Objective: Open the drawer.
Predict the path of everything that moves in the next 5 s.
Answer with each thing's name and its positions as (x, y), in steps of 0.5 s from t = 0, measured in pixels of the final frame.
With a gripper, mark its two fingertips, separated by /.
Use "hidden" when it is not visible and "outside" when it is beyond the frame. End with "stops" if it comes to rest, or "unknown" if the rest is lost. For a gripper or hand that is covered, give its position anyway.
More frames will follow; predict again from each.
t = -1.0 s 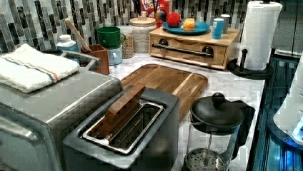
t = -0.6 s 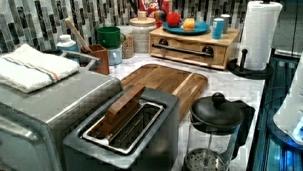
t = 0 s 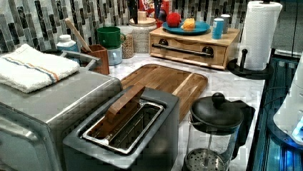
wooden drawer with black handle: (188, 51) (188, 51) (188, 51) (188, 51) (188, 51) (188, 51) (188, 51) (188, 51) (188, 51) (185, 54) (181, 57)
robot gripper: (136, 24)/(158, 17) (159, 37)/(172, 29) (169, 35)/(181, 27) (170, 36)/(181, 27) (166, 42)/(177, 32) (167, 52)/(177, 42) (172, 62)/(181, 52) (177, 68)/(187, 58) (172, 66)/(182, 56) (163, 70)/(175, 60) (153, 75)/(167, 65)

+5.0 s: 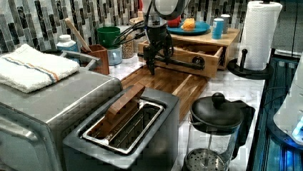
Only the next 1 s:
wooden drawer with black handle: (181, 57) (179, 59) (177, 61)
robot gripper: (153, 75)/(167, 65) (150, 79)/(165, 67) (147, 83)/(162, 69)

